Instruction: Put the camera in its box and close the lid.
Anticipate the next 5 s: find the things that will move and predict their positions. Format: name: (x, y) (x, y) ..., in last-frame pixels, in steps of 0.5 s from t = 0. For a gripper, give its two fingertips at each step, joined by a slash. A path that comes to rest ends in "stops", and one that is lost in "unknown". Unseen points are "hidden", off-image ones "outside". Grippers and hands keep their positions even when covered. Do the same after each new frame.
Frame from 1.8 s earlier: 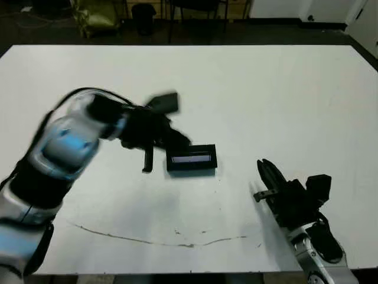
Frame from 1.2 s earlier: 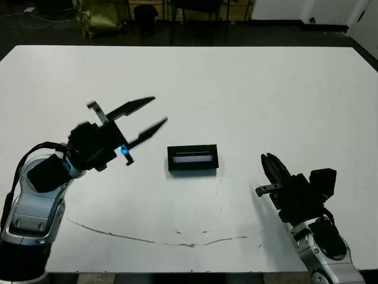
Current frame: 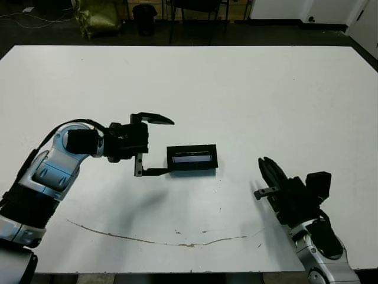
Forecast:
left gripper: (174, 124)/(172, 170) (169, 127)/(169, 170) (173, 134)/(172, 177) (174, 136)/(174, 178) (175, 138)/(175, 179) (176, 137)/(176, 179) (179, 138)/(179, 179) (180, 142)/(181, 175) (180, 144)/(182, 171) (181, 143)/(183, 169) (182, 140)/(183, 164)

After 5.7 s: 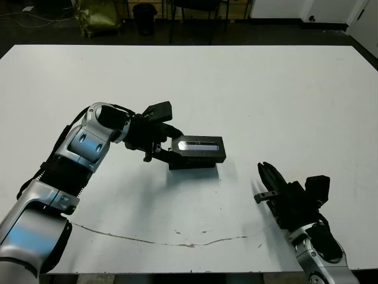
black box lid with window: (198, 150) (197, 150) (196, 151) (195, 152) (196, 152) (193, 149) (193, 148) (193, 142) (195, 146) stops
left gripper: (184, 136)/(183, 158) (183, 137)/(182, 159) (183, 137)/(181, 159) (182, 138)/(181, 160) (182, 139)/(181, 160) (179, 138)/(179, 160) (178, 137)/(178, 159) (177, 131)/(178, 153) (179, 134)/(181, 157) (182, 131)/(182, 154) (183, 134)/(184, 157)

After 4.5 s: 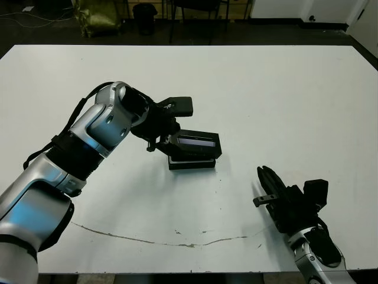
black box lid with window: (196, 144) (196, 146) (197, 149) (198, 150) (196, 151) (193, 153) (191, 154) (188, 156) (190, 156) stops
left gripper: (182, 131)/(182, 154) (183, 134)/(184, 157) (185, 137)/(186, 160) (186, 137)/(187, 160) (184, 138)/(184, 161) (181, 141)/(180, 164) (176, 144)/(177, 168) (172, 147)/(175, 172) (172, 142)/(175, 173) (171, 137)/(174, 174) (105, 114)/(130, 131)
right gripper: (258, 167)/(263, 166) (258, 167)/(263, 166) (257, 167)/(262, 166) (256, 167)/(262, 166) (257, 167)/(262, 167) (257, 167)/(262, 167) (258, 167)/(263, 166) (259, 167)/(264, 166) (259, 167)/(264, 166) (259, 166)/(264, 166) (261, 156)/(266, 155)

